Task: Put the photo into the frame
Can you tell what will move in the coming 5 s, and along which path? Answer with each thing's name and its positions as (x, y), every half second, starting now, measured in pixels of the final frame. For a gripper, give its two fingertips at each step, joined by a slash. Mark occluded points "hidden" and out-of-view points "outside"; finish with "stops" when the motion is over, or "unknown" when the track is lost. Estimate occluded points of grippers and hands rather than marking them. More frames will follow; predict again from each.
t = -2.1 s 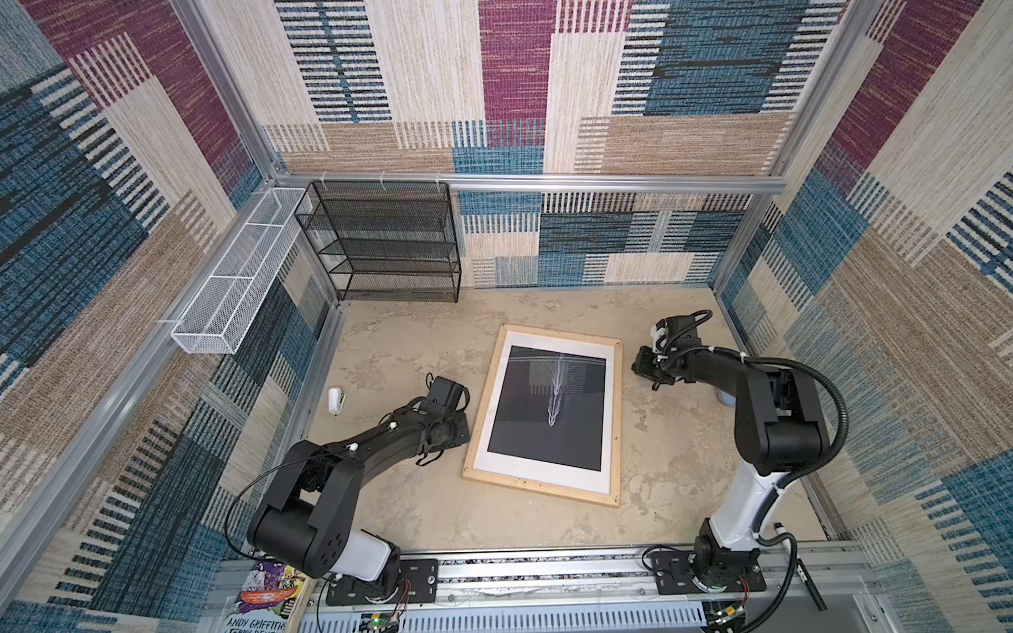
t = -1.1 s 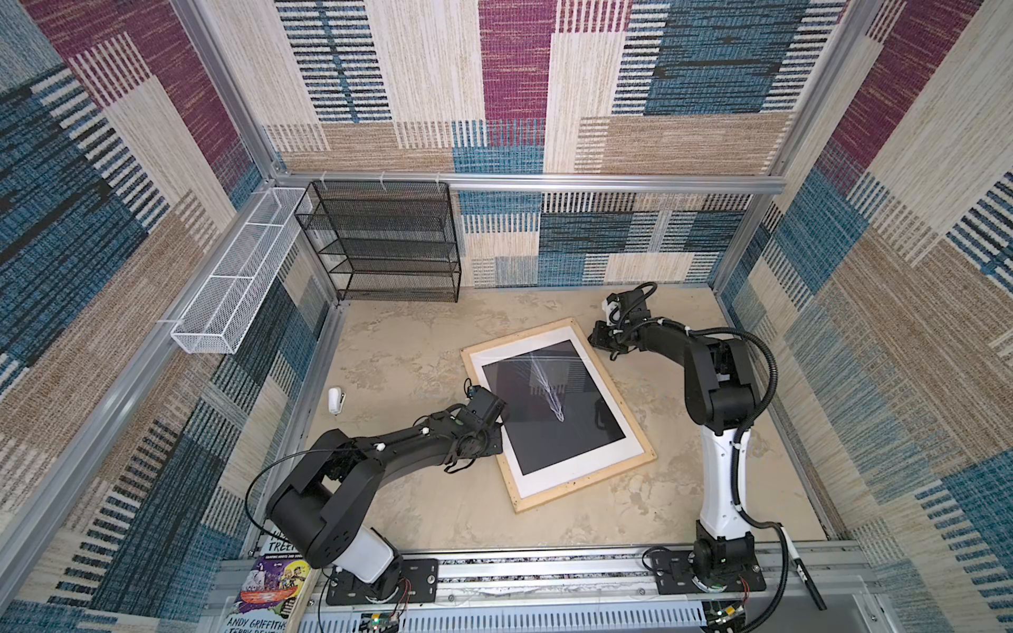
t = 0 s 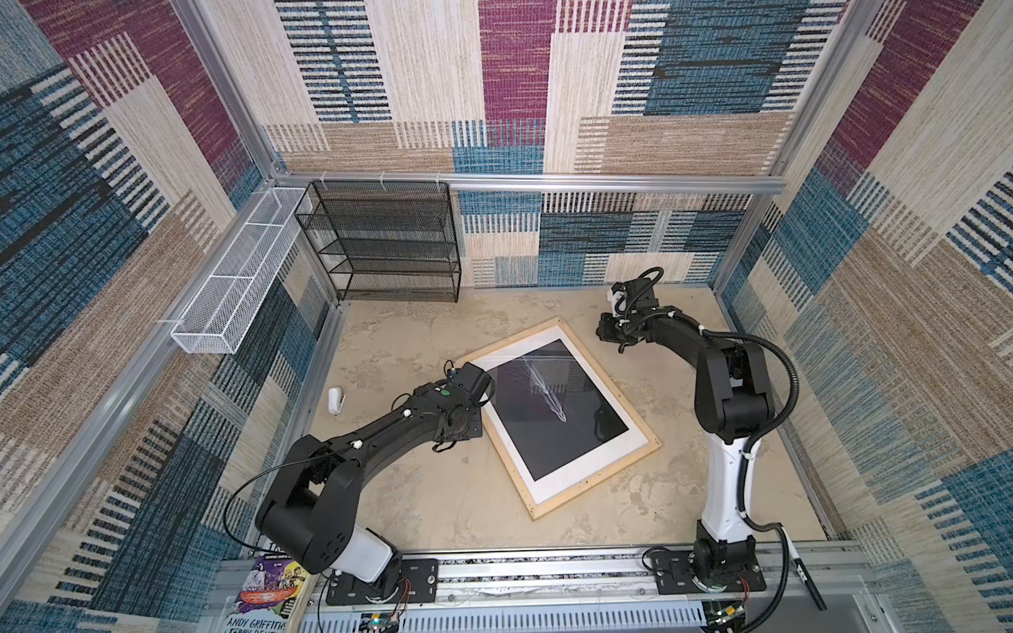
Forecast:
wooden picture frame with photo: (552, 413) (552, 413) (550, 415) (548, 415) (544, 411) (543, 408) (543, 408) (543, 408) (541, 408) (537, 403) (531, 394)
robot's left gripper: (460, 429)/(462, 429) (473, 469)/(473, 469) (507, 499)/(507, 499) (544, 501)/(544, 501) (550, 486)/(550, 486) (523, 446)/(523, 446) (433, 412)/(434, 412) (428, 414)/(429, 414) (433, 412)/(434, 412) (438, 418)/(438, 418) (454, 440)/(454, 440)
robot's right gripper: (597, 331)/(601, 332) (570, 328)/(574, 328) (558, 330)/(562, 330) (546, 331)/(550, 331) (522, 335)/(526, 334) (558, 310)/(561, 310) (637, 354)/(640, 356) (646, 383)/(649, 384) (644, 391)/(647, 392) (623, 372)/(625, 374) (593, 337)/(596, 338)

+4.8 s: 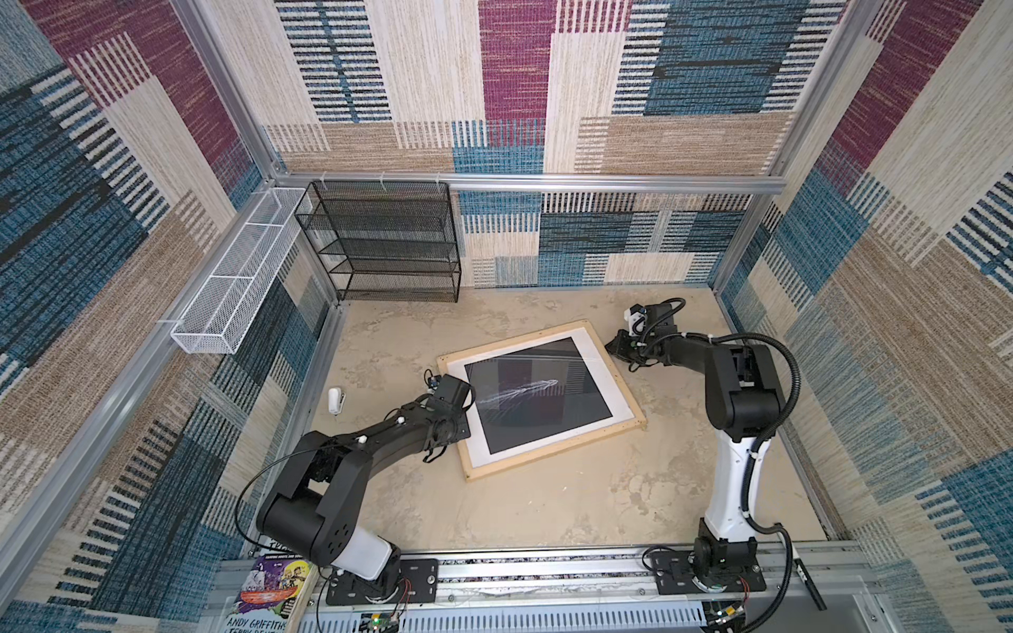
robot's left gripper: (452, 436)/(452, 436) (456, 448)/(457, 448) (431, 409)/(431, 409) (424, 370)/(425, 370) (427, 358)/(428, 358) (435, 380)/(435, 380) (441, 423)/(441, 423) (444, 418)/(445, 418) (440, 398)/(440, 398) (453, 397)/(453, 397) (458, 401)/(458, 401)
robot's right gripper: (604, 348)/(606, 349) (592, 325)/(593, 326) (627, 359)/(629, 359) (634, 400)/(636, 401) (616, 412)/(618, 413) (617, 403)/(619, 404) (617, 395)/(618, 396) (628, 396)/(629, 397) (634, 395)/(636, 396) (624, 388)/(625, 389) (594, 378)/(595, 378)

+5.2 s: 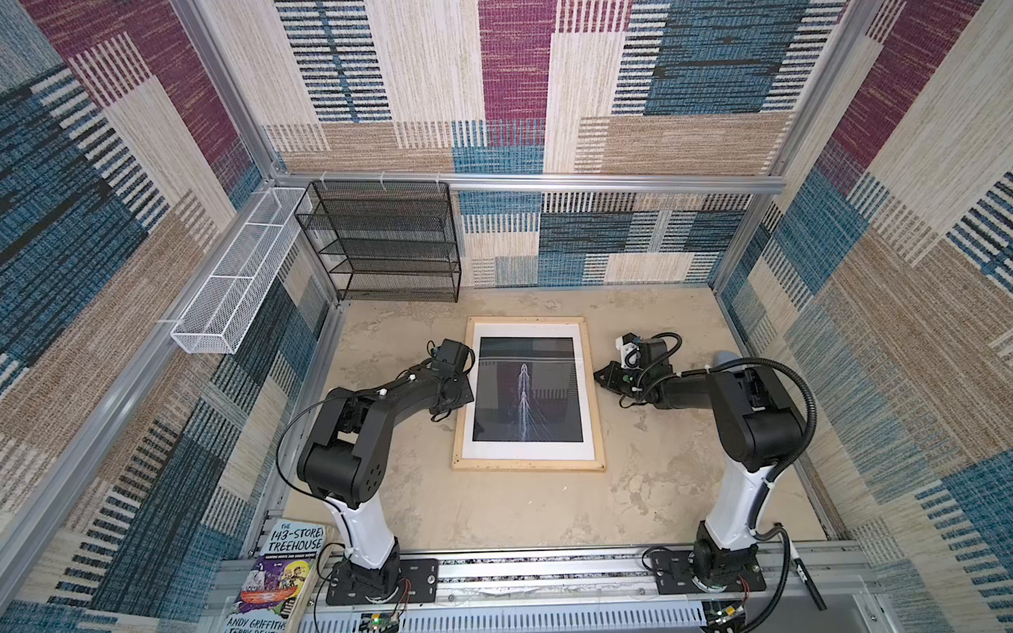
robot's right gripper: (592, 377)/(594, 378) (603, 384)/(605, 385) (610, 386)/(612, 387) (610, 384)/(612, 385) (611, 383)/(612, 384) (614, 389)/(615, 390) (617, 399)/(619, 400) (618, 406)/(619, 407) (612, 408)/(614, 408) (612, 418)/(614, 419) (607, 428)/(609, 429)

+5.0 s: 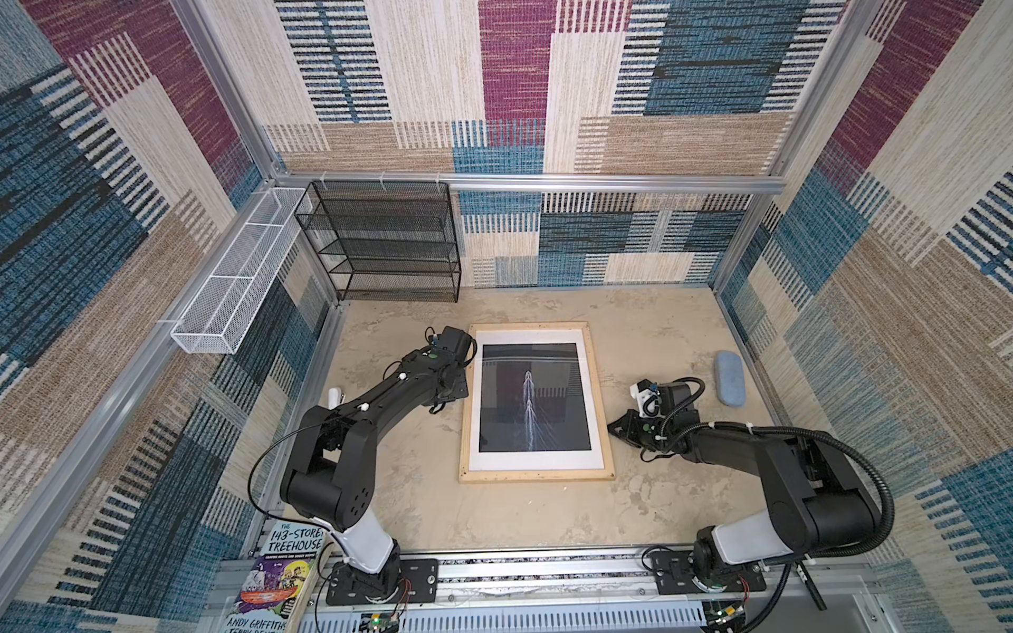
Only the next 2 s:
robot's left gripper: (444, 392)/(444, 392) (434, 376)/(446, 374) (383, 366)/(428, 359) (355, 406)/(395, 395) (374, 388)/(411, 382)
robot's right gripper: (607, 428)/(609, 429) (635, 358)/(649, 363) (677, 343)/(718, 359) (674, 350)/(715, 360) (653, 372)/(693, 374)

